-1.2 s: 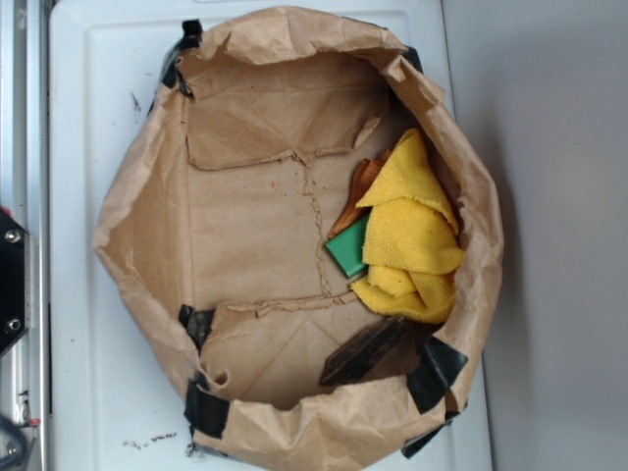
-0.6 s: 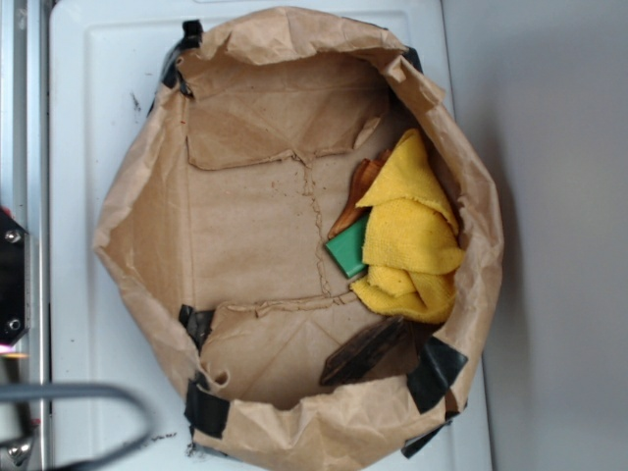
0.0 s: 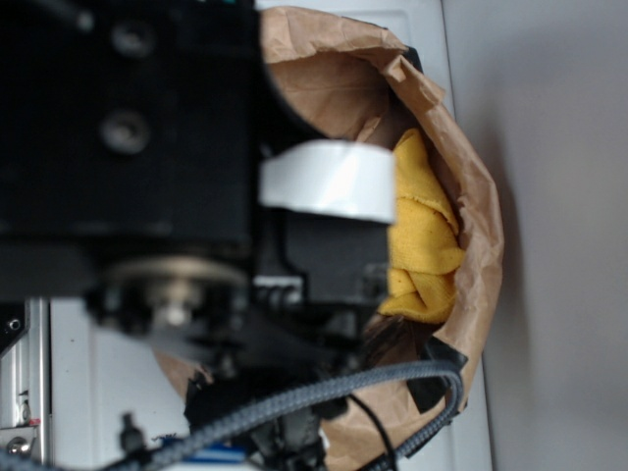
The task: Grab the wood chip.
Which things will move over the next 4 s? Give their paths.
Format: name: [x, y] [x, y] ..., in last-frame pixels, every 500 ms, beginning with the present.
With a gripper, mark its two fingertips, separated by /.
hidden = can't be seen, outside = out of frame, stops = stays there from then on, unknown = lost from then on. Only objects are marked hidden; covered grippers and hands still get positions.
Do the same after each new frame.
dark brown wood chip: [361, 351] [361, 351] [361, 351] [361, 351] [361, 351] [361, 351] [361, 351] hidden [359, 334]
black robot gripper: [263, 285]/[286, 392] [267, 281]/[291, 388] [312, 273]/[337, 358] [352, 292]/[378, 360] [350, 309]/[377, 374] [349, 319]/[375, 378] [368, 331]/[388, 373] [378, 331]/[392, 361] [359, 314]/[375, 343]

